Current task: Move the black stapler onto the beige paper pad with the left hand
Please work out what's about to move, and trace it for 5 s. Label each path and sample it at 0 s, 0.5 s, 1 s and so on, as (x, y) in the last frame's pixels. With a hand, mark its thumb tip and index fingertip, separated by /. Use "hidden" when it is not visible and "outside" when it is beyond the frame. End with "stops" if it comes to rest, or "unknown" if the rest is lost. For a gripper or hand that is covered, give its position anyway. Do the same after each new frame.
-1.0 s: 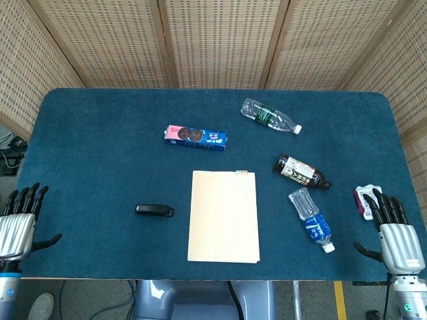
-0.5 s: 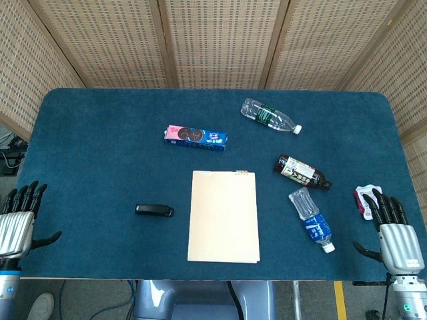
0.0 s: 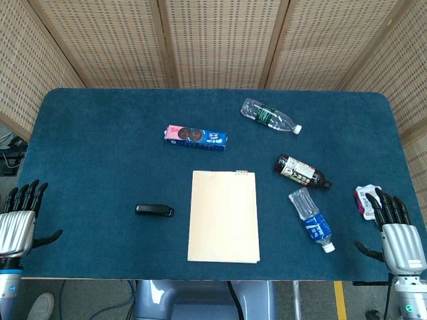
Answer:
black stapler: (155, 211) (155, 211) (155, 211) (155, 211) (155, 210) (160, 207) (180, 200) (206, 204) (219, 214) stops
left robot hand: (62, 231)/(47, 183) (77, 219)/(68, 174) (114, 215)/(115, 180) (142, 218)/(147, 186) (156, 219)/(161, 191) (163, 217)/(169, 194) (183, 211)/(190, 188) (210, 214)/(217, 196) (228, 222)/(235, 205) (220, 219)/(230, 189) (149, 214)/(152, 173)
right robot hand: (355, 242)/(366, 193) (356, 243)/(367, 194) (358, 242)/(371, 193) (361, 240)/(376, 192) (363, 239)/(380, 191) (365, 238)/(383, 190) (368, 237)/(388, 189) (372, 236)/(394, 188) (375, 235)/(399, 187) (371, 236)/(394, 188) (366, 238)/(385, 189)

